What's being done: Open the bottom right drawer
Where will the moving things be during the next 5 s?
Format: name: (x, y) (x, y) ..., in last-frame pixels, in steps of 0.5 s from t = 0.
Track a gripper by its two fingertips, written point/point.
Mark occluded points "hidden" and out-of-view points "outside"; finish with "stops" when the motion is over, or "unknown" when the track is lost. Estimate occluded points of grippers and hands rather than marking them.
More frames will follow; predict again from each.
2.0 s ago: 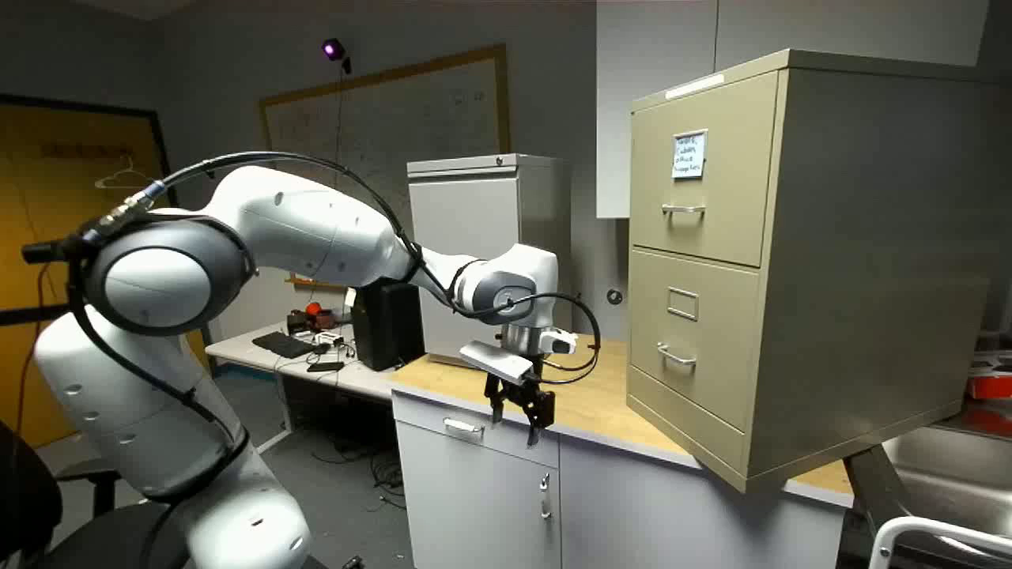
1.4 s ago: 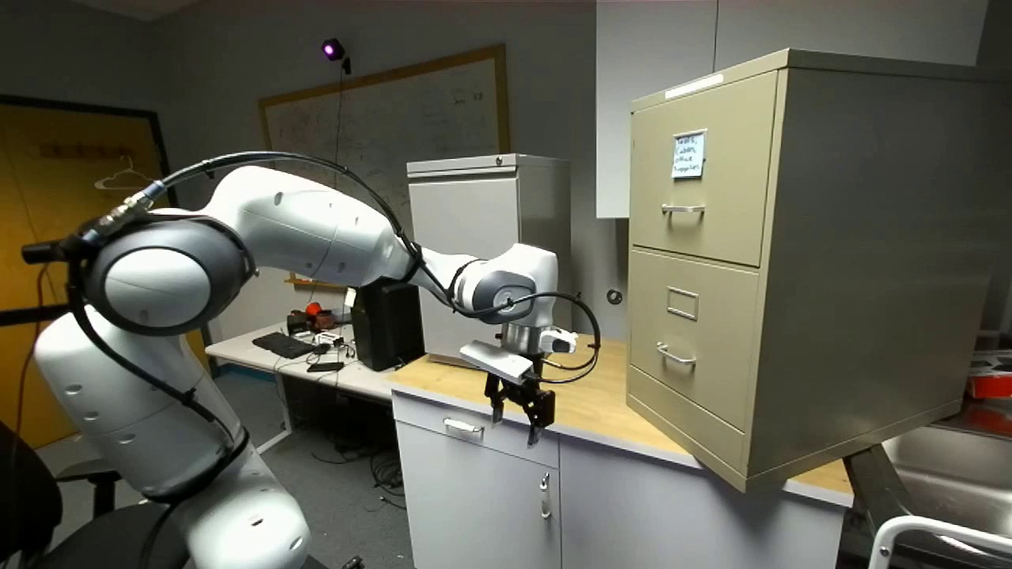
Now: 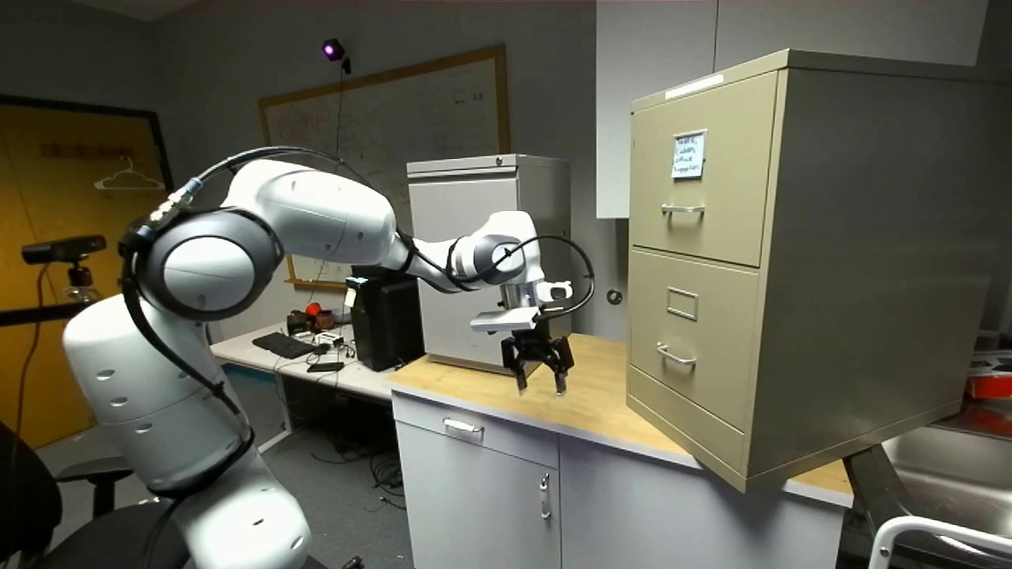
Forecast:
gripper: (562, 391)/(526, 389) (578, 364)/(544, 372) (611, 350)/(581, 368) (623, 345)/(597, 368) (635, 339)/(611, 364) (649, 339)/(624, 365) (667, 343)/(643, 370) (676, 348)/(648, 373) (672, 356)/(642, 378) (672, 355)/(656, 367) (673, 355)/(668, 361)

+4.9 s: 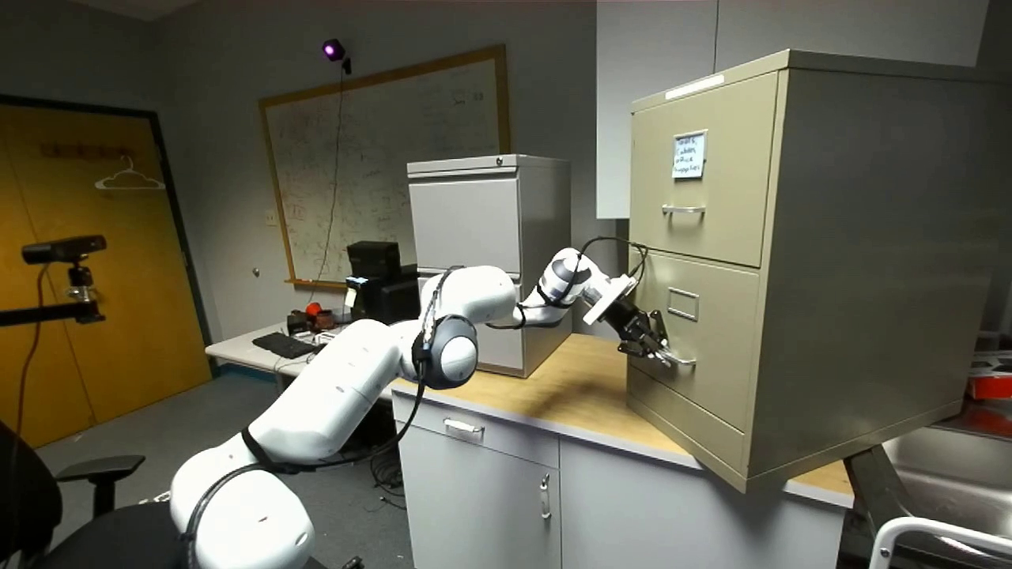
beige filing cabinet drawer: (691, 337) (691, 337) (691, 337) (691, 337) (691, 337) (689, 337) (684, 340) (676, 345) (665, 350) (651, 356) (644, 358)
gripper: (673, 355)/(667, 361) (675, 355)/(671, 361) (675, 355)/(672, 360) (674, 355)/(671, 360) (674, 355)/(671, 360) (674, 357)/(670, 362) (664, 359)/(660, 364) (645, 363)/(641, 369) (623, 369)/(618, 374) (591, 377)/(587, 382) (565, 383)/(561, 389)

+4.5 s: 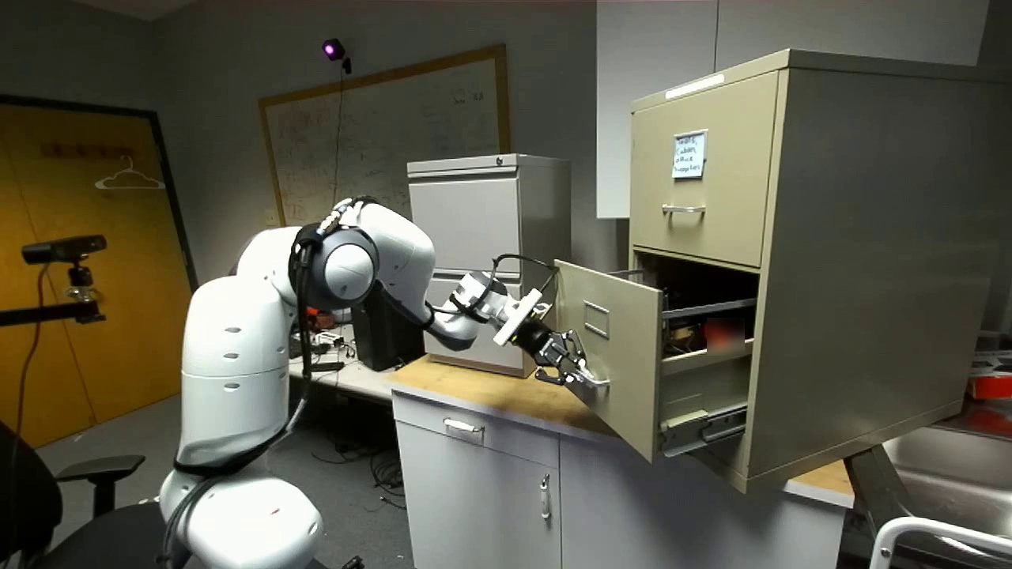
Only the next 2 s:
beige filing cabinet drawer: (652, 356) (645, 358) (638, 360) (632, 362) (628, 364)
gripper: (593, 376)/(589, 382) (566, 383)/(562, 388) (562, 390)/(541, 413) (559, 389)/(525, 419) (547, 388)/(509, 414)

